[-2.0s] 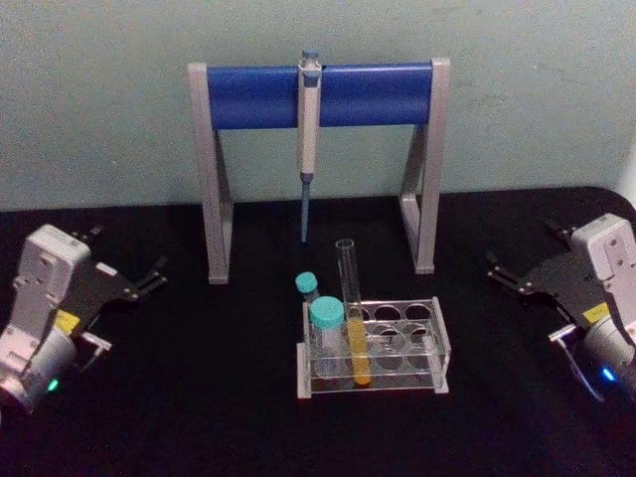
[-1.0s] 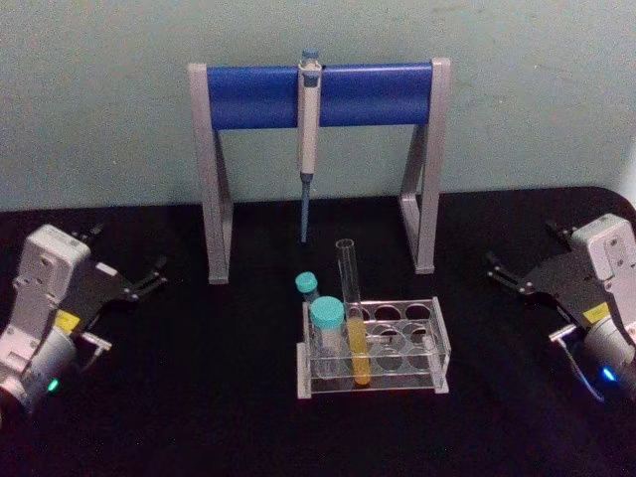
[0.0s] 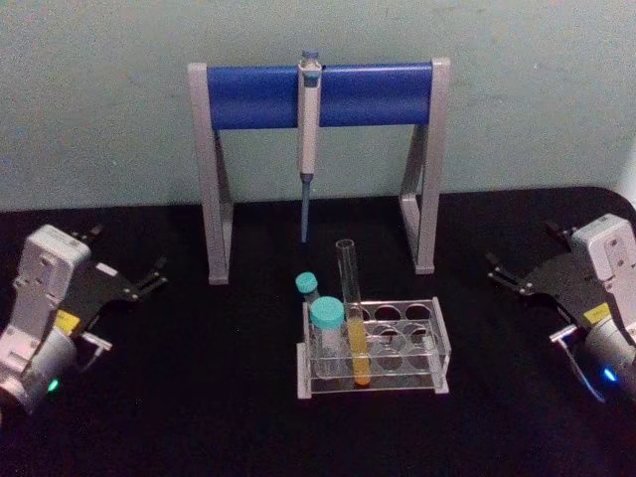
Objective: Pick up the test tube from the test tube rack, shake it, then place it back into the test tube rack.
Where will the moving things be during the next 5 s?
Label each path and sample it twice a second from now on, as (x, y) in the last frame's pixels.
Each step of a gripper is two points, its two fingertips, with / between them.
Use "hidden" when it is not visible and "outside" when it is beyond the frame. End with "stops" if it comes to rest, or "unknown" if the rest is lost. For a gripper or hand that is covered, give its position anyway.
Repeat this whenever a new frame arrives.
robot's right gripper: (494, 255)/(550, 224) (467, 278)/(522, 241) (405, 304)/(455, 261) (365, 303)/(412, 260) (336, 300)/(379, 259) (327, 297)/(370, 258) (327, 297)/(369, 258) (333, 289)/(362, 263) (344, 281)/(355, 272) (345, 281)/(355, 272) (352, 279)/(363, 269)

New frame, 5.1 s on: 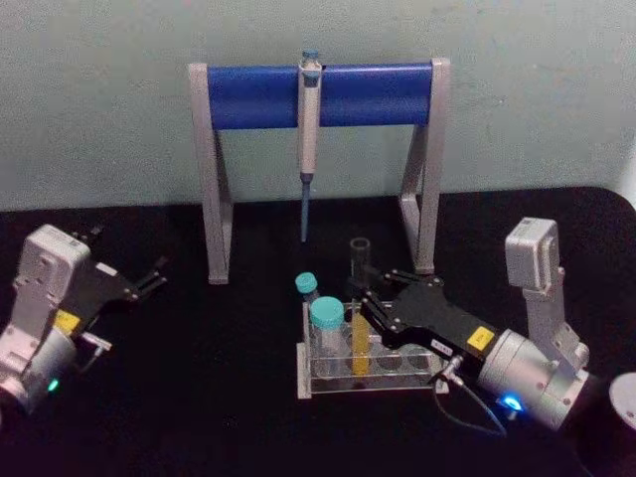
glass test tube with yellow liquid: (360, 307) (366, 289) (374, 251) (389, 210) (405, 214) (432, 231) (388, 255) (397, 235) (407, 215) (424, 225) (403, 251)
robot's right gripper: (355, 279)/(365, 269) (363, 264)/(374, 254) (370, 222)/(381, 212) (390, 182)/(402, 172) (399, 179)/(411, 170) (430, 202)/(443, 193) (387, 226)/(399, 216) (386, 188)/(399, 179) (405, 179)/(418, 171) (427, 194)/(440, 185) (403, 235)/(415, 224)

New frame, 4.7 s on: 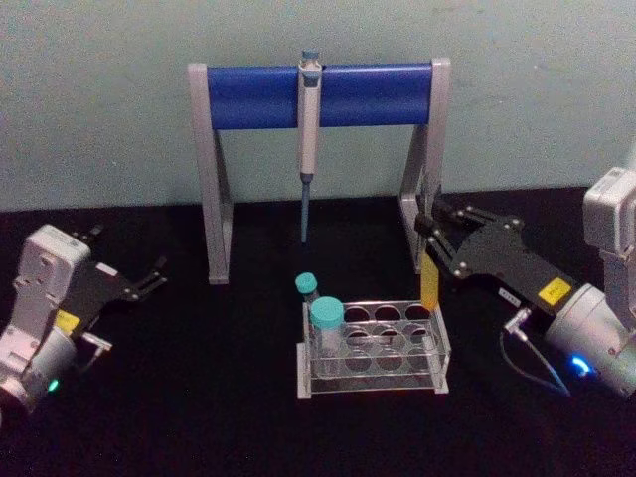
glass test tube with yellow liquid: (430, 241) (385, 258) (395, 242) (406, 227) (416, 211) (427, 244) (383, 255) (379, 228) (393, 217) (395, 218) (389, 225)
robot's right gripper: (425, 215)/(437, 204) (384, 229)/(396, 218) (390, 184)/(403, 176) (406, 178)/(419, 170) (415, 183)/(429, 174) (425, 214)/(438, 205) (380, 234)/(391, 224) (374, 196)/(386, 187) (393, 189)/(406, 181) stops

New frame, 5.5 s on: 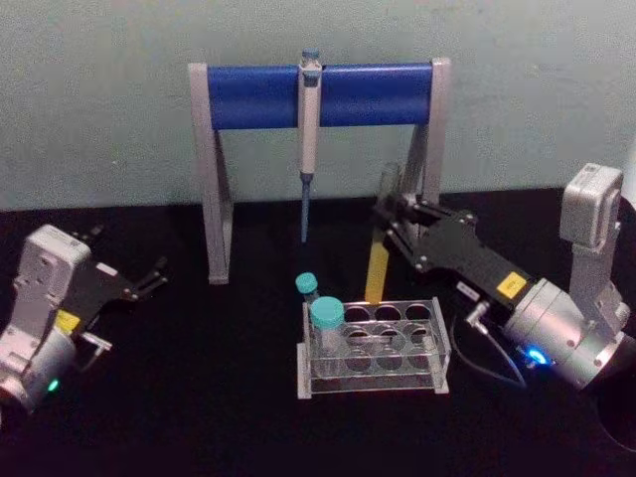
glass test tube with yellow liquid: (382, 234) (368, 265) (367, 274) (364, 280) (361, 289) (359, 302) (360, 310) stops
robot's right gripper: (381, 207)/(393, 198) (365, 239)/(375, 227) (363, 250)/(374, 238) (362, 253)/(372, 242) (358, 263)/(368, 252) (355, 275)/(365, 265) (356, 284)/(366, 274) (354, 288)/(364, 278) (354, 289)/(364, 280) (352, 292)/(365, 279) (341, 301)/(373, 269)

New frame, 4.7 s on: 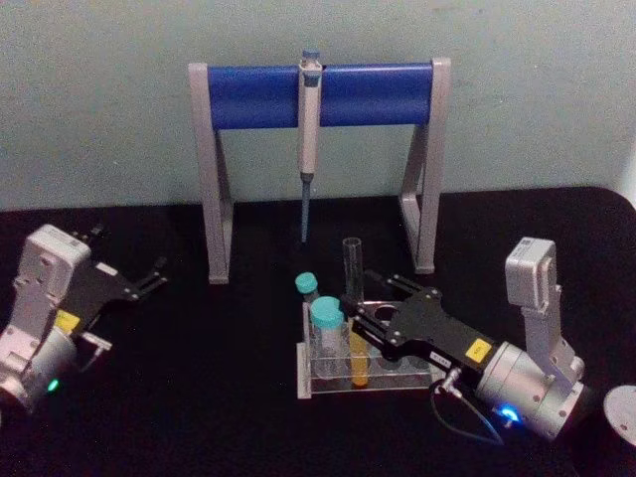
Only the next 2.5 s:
robot's right gripper: (347, 295)/(368, 275) (338, 305)/(377, 266) (340, 291)/(383, 247) (421, 208)/(486, 169) (471, 267)/(535, 244) (462, 317)/(519, 299)

